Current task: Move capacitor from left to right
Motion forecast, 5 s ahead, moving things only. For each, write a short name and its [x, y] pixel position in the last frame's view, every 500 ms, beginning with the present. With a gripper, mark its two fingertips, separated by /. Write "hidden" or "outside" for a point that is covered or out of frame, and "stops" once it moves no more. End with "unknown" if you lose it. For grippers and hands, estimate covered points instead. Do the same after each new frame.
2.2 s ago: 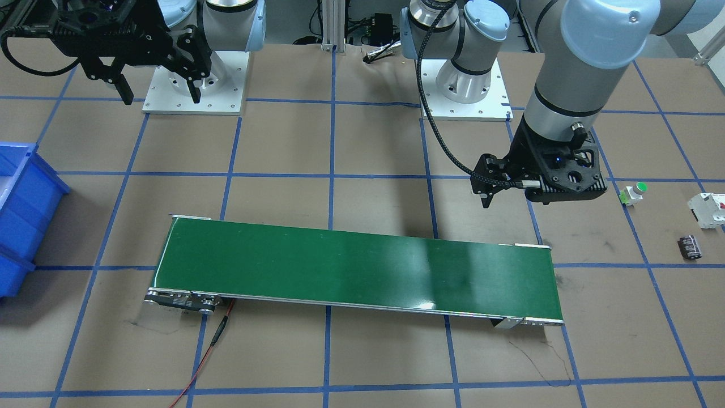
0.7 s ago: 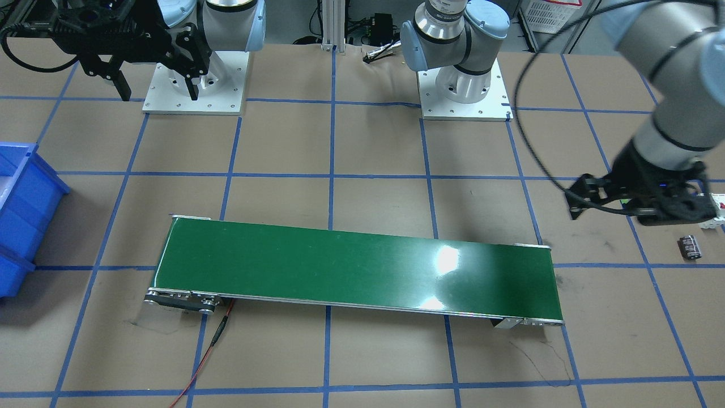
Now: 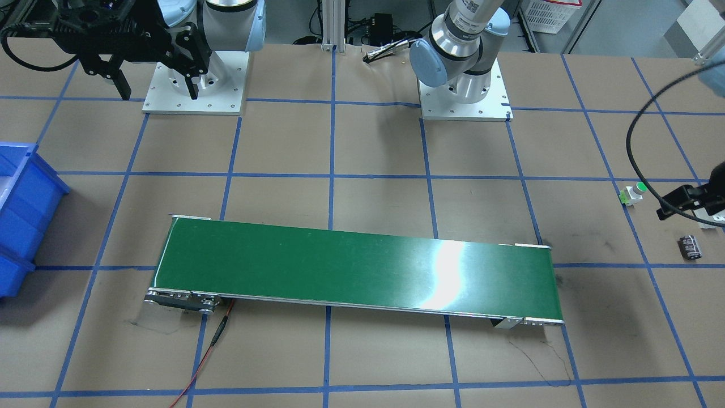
robot's left gripper: [706, 210]/[662, 214] [724, 225]/[684, 229] [713, 227]/[677, 231] [721, 244]/[682, 245] [718, 249]/[678, 245] [716, 253]/[676, 248] [715, 252]/[675, 248] [712, 252]/[675, 248] [705, 252]/[677, 250] [698, 252]/[684, 251] [701, 241]/[686, 239]

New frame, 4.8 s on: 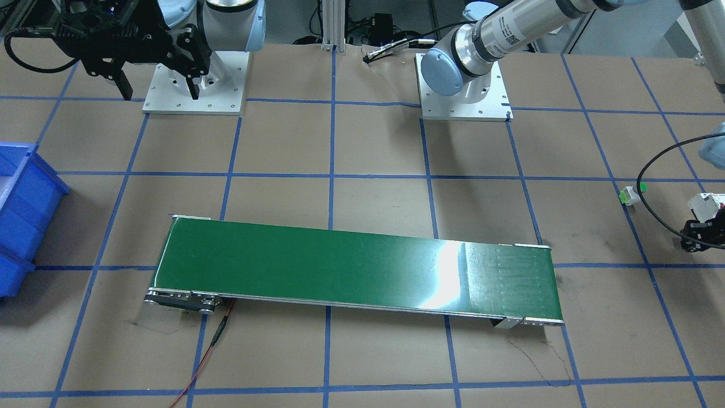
small black capacitor: [690, 244] [675, 249] [653, 258] [620, 268] [593, 276] [574, 279] [556, 280] [540, 281] [524, 282] [515, 284] [505, 285]
robot's left gripper: [700, 246]/[686, 244] [697, 245]/[682, 244] [660, 263]/[644, 262] [616, 277]/[601, 277] [601, 282]/[585, 282] [580, 285]/[564, 285] [563, 286]/[547, 287] [541, 289]/[525, 290] [534, 290]/[518, 289] [526, 290]/[510, 289] [529, 298]/[506, 297]

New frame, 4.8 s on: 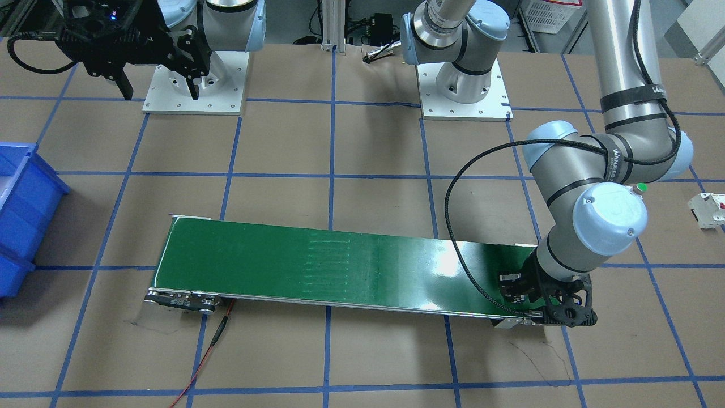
small black capacitor: [511, 286] [494, 284] [471, 283] [448, 282] [427, 280] [408, 279] [386, 277] [364, 275] [344, 273] [323, 271] [302, 270]
robot's left gripper: [528, 295]/[508, 295] [530, 294]/[493, 294] [521, 258]/[473, 261] [525, 176]/[471, 180] [522, 158]/[468, 161] [511, 153]/[457, 154] [508, 161]/[456, 163] [508, 166]/[456, 167] stops
robot's right gripper: [195, 97]/[134, 98] [194, 98]/[134, 98] [195, 99]/[134, 100] [200, 120]/[140, 121] [217, 180]/[163, 183] [220, 215]/[177, 221] [220, 243]/[179, 250] [221, 246]/[180, 253] [224, 245]/[183, 252] [231, 245]/[191, 252] [246, 246]/[205, 251]

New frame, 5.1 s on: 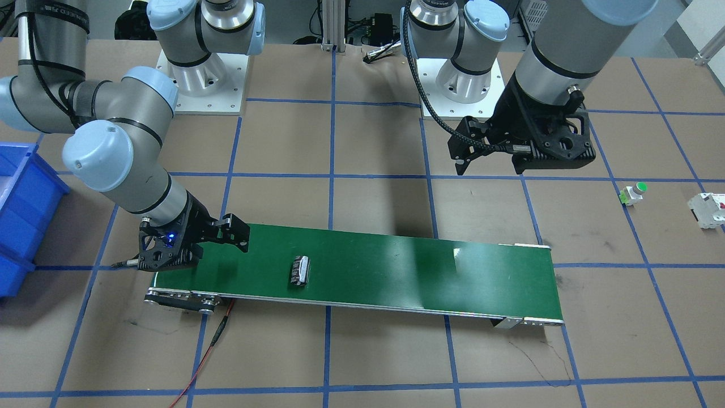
small black capacitor: [299, 270] [277, 269] [257, 267] [221, 265] [171, 262] [137, 260] hidden hidden hidden hidden hidden
robot's right gripper: [247, 246]/[205, 252] [256, 248]/[216, 251] [267, 251]/[228, 252] [256, 255]/[224, 255] [222, 255]/[206, 255] [117, 240]/[98, 242] outside outside outside [43, 154]/outside [143, 126]/[83, 135]

